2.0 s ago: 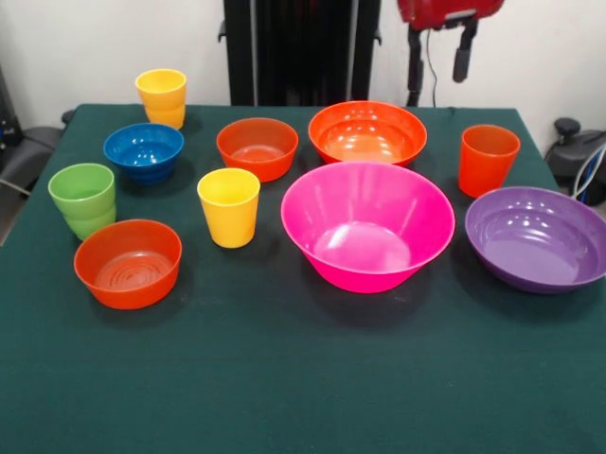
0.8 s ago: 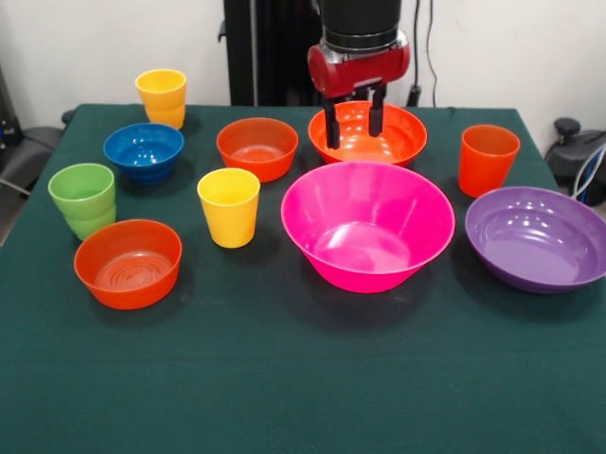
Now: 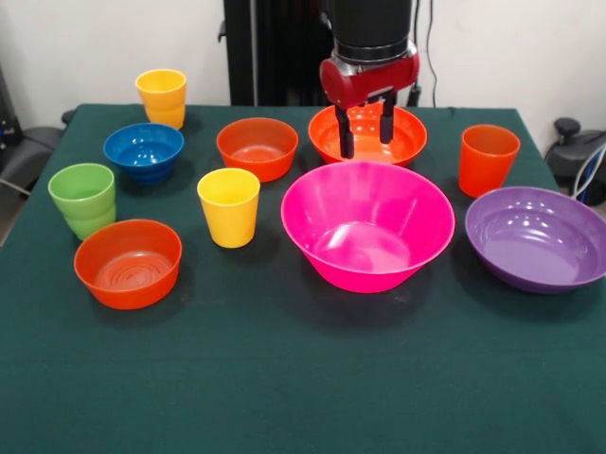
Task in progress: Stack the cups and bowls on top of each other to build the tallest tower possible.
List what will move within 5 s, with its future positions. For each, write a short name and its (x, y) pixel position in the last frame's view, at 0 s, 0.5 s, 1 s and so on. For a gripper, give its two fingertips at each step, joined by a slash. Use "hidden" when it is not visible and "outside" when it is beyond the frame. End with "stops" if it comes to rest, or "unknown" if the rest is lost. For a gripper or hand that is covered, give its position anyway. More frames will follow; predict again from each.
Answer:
robot gripper: (347, 158)/(386, 143) (342, 159)/(381, 144) (333, 160)/(371, 146) (335, 161)/(374, 147) (333, 165)/(372, 149) (319, 169)/(358, 153) (310, 171)/(347, 155) (299, 170)/(335, 154) (286, 159)/(322, 145) (291, 151)/(325, 136) (324, 161)/(355, 143)

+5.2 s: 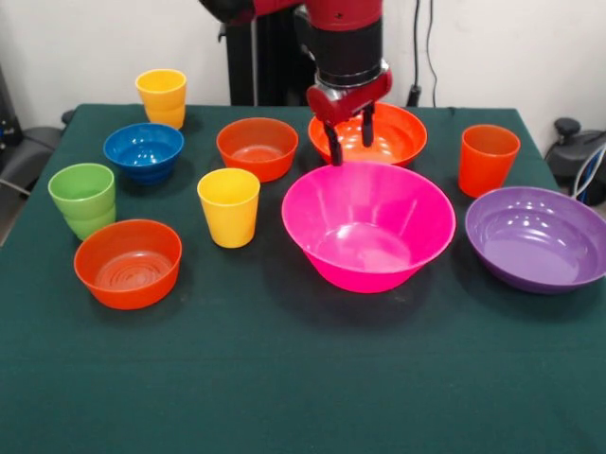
large pink bowl: (368, 227) (358, 221) (357, 218) (357, 220) (357, 231) (359, 242) stops
robot gripper: (337, 165)/(367, 146) (356, 171)/(385, 150) (356, 173)/(385, 152) (351, 172)/(379, 152) (331, 163)/(360, 144) (305, 152)/(337, 134) (303, 152)/(334, 134) (306, 153)/(337, 134) (311, 153)/(342, 134) (312, 155)/(342, 136) (309, 158)/(338, 140)

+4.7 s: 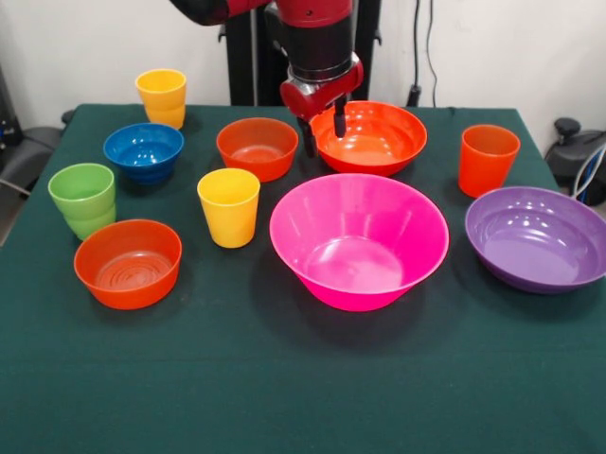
large glossy orange bowl: (367, 138) (367, 138) (372, 137) (384, 132) (388, 130) (394, 127) (398, 126) (401, 122) (408, 111) (418, 117) (399, 146)
robot gripper: (311, 156)/(340, 137) (308, 161)/(336, 142) (330, 164)/(355, 142) (344, 162)/(369, 139) (349, 162)/(371, 141) (358, 156)/(371, 141) (364, 151)/(371, 140) (358, 142)/(367, 129) (359, 123)/(369, 108) (369, 125)/(380, 108) (346, 148)/(358, 129)

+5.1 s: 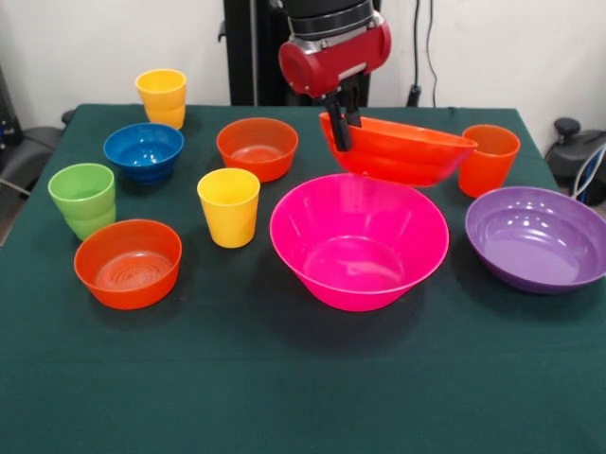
large glossy orange bowl: (397, 149) (388, 170) (399, 187) (415, 192) (404, 202) (359, 241) (357, 246) stops
robot gripper: (344, 150)/(355, 131) (330, 166)/(343, 147) (342, 187)/(355, 166) (366, 193)/(379, 172) (365, 203)/(380, 183) (355, 211)/(386, 190) (351, 211)/(381, 190) (342, 213)/(373, 191) (297, 200)/(327, 178) (239, 191)/(266, 167) (235, 196)/(261, 172)

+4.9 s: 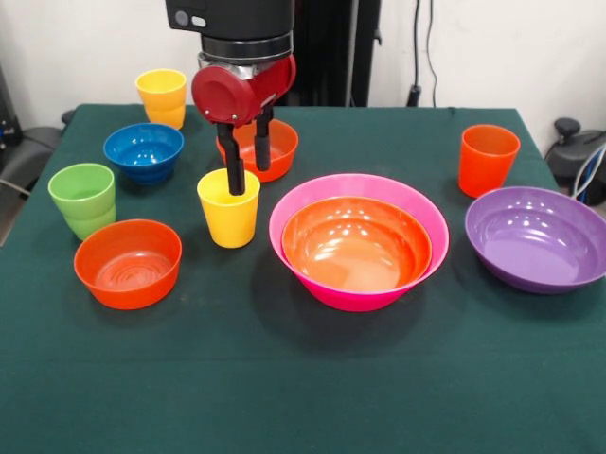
robot gripper: (237, 195)/(263, 170) (227, 202)/(254, 178) (217, 215)/(242, 191) (207, 225)/(228, 201) (208, 227)/(226, 202) (207, 224)/(225, 199) (200, 221)/(217, 194) (206, 219)/(222, 191) (203, 219)/(219, 190) (193, 220)/(208, 192) (200, 225)/(214, 198)

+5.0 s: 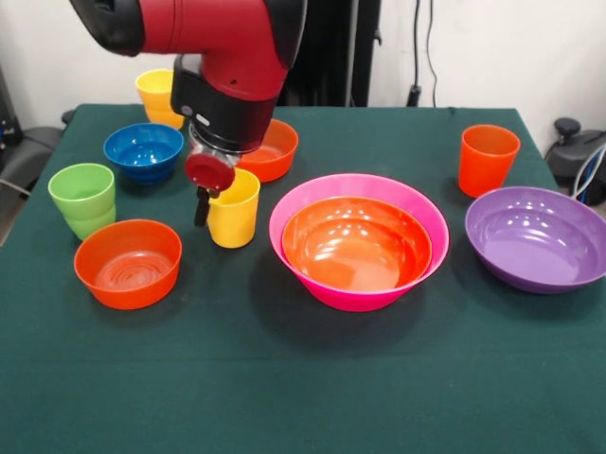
smooth yellow cup: (229, 207) (237, 197) (239, 192) (241, 190) (262, 172) (287, 153) (300, 148) (329, 159) (375, 191) (383, 201) (380, 214)
robot gripper: (200, 225)/(214, 198) (217, 224)/(231, 196) (227, 224)/(237, 199) (231, 222)/(239, 199) (251, 205)/(259, 183) (276, 187)/(284, 166) (289, 182)/(297, 161) (322, 193)/(327, 172) (371, 224)/(373, 201) (381, 233)/(382, 210) (380, 244)/(380, 221)

